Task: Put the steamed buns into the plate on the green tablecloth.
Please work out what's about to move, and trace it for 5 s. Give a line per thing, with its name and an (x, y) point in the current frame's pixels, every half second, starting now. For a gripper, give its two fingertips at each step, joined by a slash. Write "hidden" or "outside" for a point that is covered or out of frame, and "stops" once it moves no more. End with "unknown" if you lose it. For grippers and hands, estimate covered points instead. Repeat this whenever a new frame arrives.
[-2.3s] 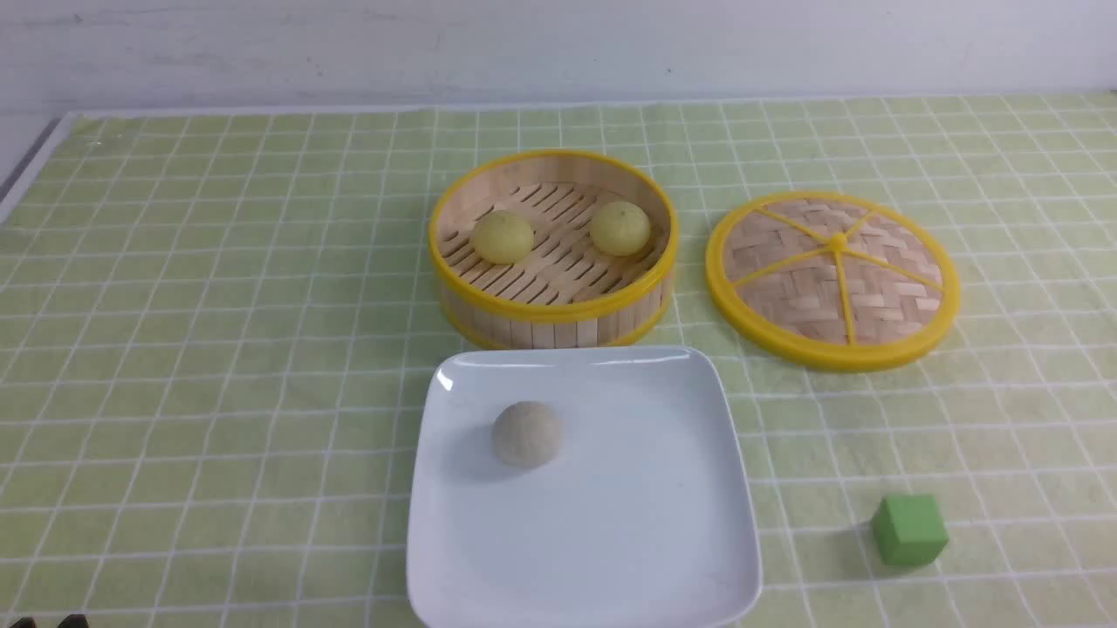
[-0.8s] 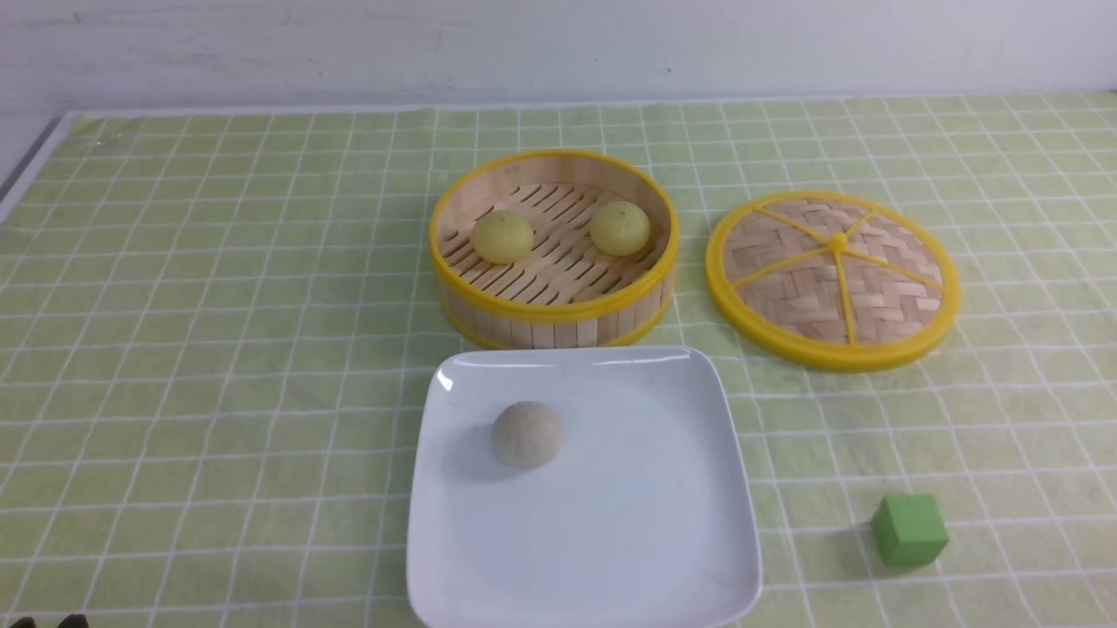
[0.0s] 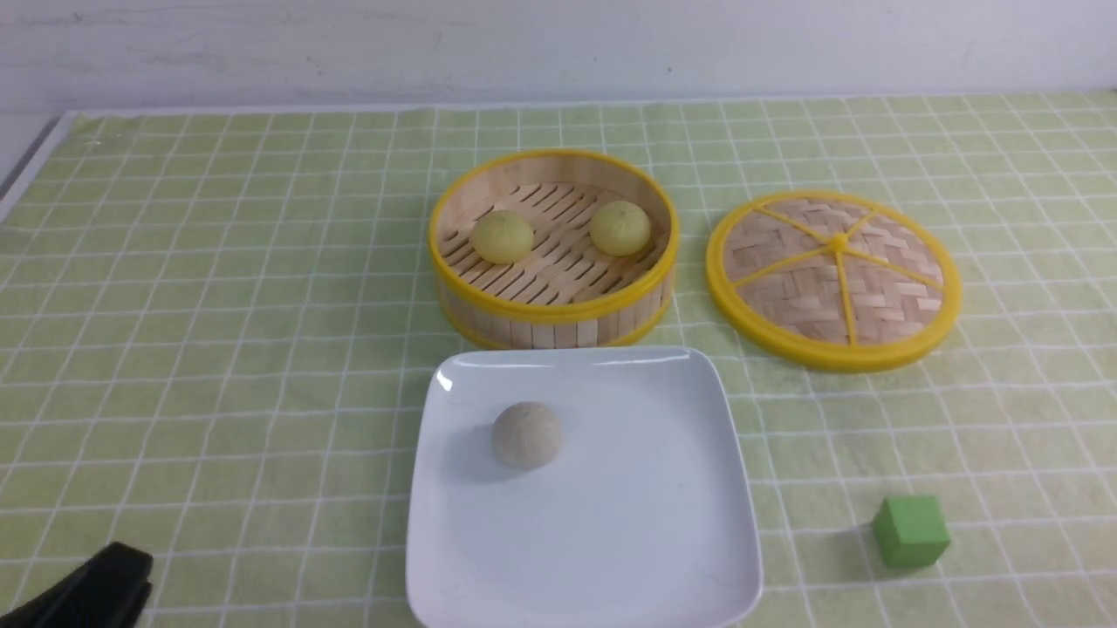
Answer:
yellow steamed bun: (620, 227) (620, 227) (620, 227) (620, 227) (620, 246) (622, 341) (625, 436) (622, 441) stops
robot's left gripper: (134, 589)/(132, 564) outside (265, 608)/(266, 607) (262, 605)/(267, 603) (260, 602)/(269, 599) (249, 605)/(262, 601) (243, 589)/(260, 584) (239, 576)/(260, 569) (233, 524)/(255, 517) (275, 402)/(276, 401) (414, 217)/(424, 216)
robot's right gripper: outside outside (742, 438)/(745, 438) (611, 247)/(647, 241) (607, 222)/(641, 213) (674, 115)/(677, 114) (618, 409)/(621, 407) (611, 406)/(670, 374) (897, 225)/(899, 224) (1070, 495)/(1070, 495) (1048, 539)/(1049, 538)

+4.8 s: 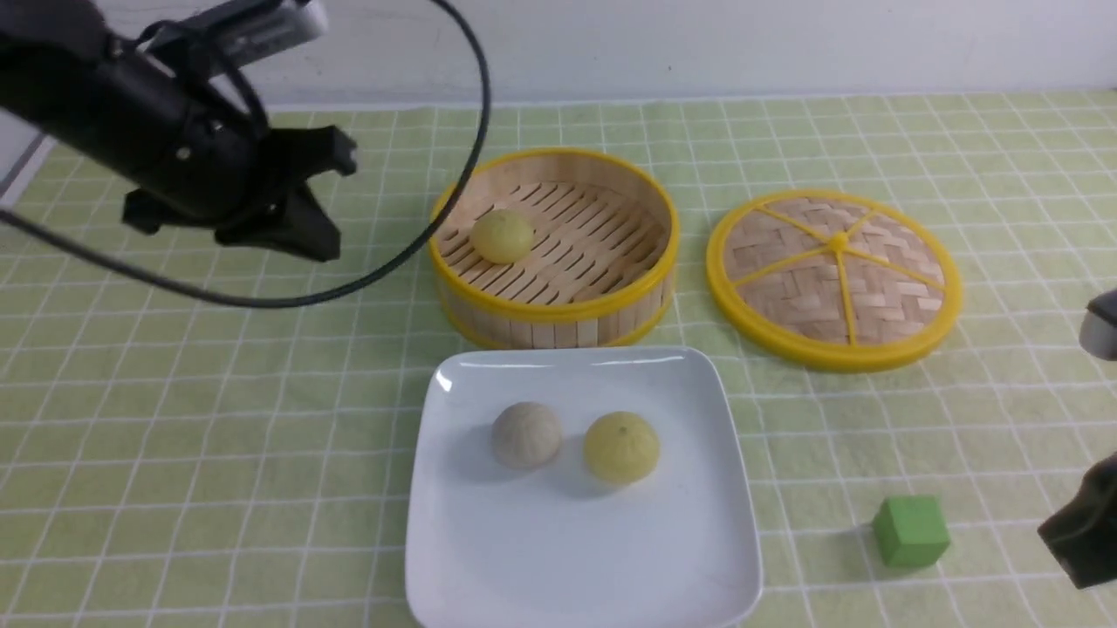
yellow steamed bun: (503, 235) (505, 236) (509, 238) (513, 239) (497, 202) (534, 543) (571, 546) (518, 544) (527, 541) stops
robot's left gripper: (338, 249)/(338, 249) (446, 180)/(486, 179) (472, 227)/(515, 226) (515, 231)/(517, 231) (448, 58)/(451, 58) (524, 505)/(527, 506) (565, 523)/(584, 529) (502, 480)/(560, 499) (538, 446)/(538, 446) (534, 442)/(534, 442) (525, 433)/(525, 433)
robot's right gripper: (1055, 543)/(1056, 542) (1045, 536)/(1047, 535) (1027, 528)/(1030, 527) (1020, 520)/(1025, 518) (1020, 522)/(1026, 519) (1014, 525)/(1024, 520) (1071, 578)/(1082, 572) outside outside outside outside

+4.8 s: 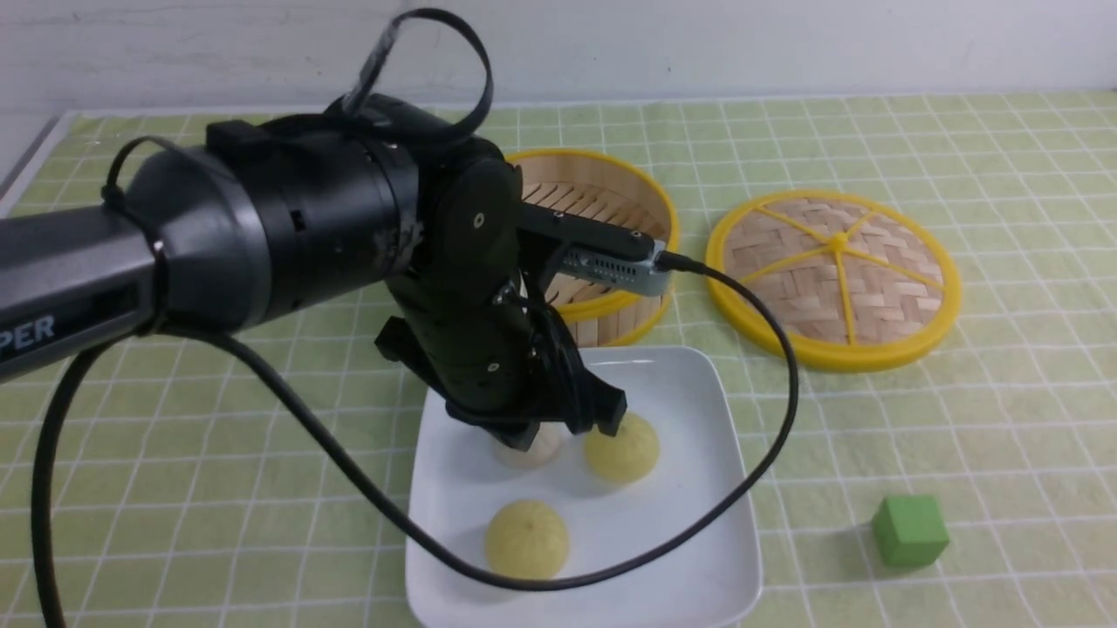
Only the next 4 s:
robot's left gripper: (526, 435)/(526, 435) (512, 396)/(513, 396) (307, 311)/(309, 312) (143, 518)/(146, 519) (159, 571)/(163, 573) (95, 606)/(103, 606) outside outside outside

